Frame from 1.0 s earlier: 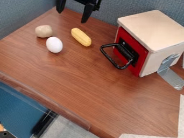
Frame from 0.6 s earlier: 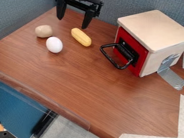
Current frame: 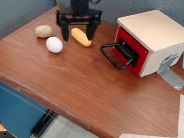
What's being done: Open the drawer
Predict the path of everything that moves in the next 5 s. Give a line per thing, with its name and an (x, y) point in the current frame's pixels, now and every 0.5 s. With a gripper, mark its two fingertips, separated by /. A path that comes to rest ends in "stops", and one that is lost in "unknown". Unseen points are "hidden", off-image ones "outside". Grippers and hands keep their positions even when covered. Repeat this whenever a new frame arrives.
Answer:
wooden drawer with red front and black handle: (145, 48) (145, 48) (145, 48) (145, 48) (145, 48) (145, 48) (142, 48) (135, 50) (127, 53) (121, 55) (117, 56)
black robot gripper: (66, 41)/(89, 40) (75, 48)/(97, 42) (85, 53)/(106, 47) (95, 57)/(115, 52) (99, 60)/(115, 56) (103, 63)/(113, 60) (102, 62)/(108, 61) (96, 63)/(101, 62) (87, 65)/(92, 64) (79, 68)/(85, 66) (73, 68)/(82, 66)

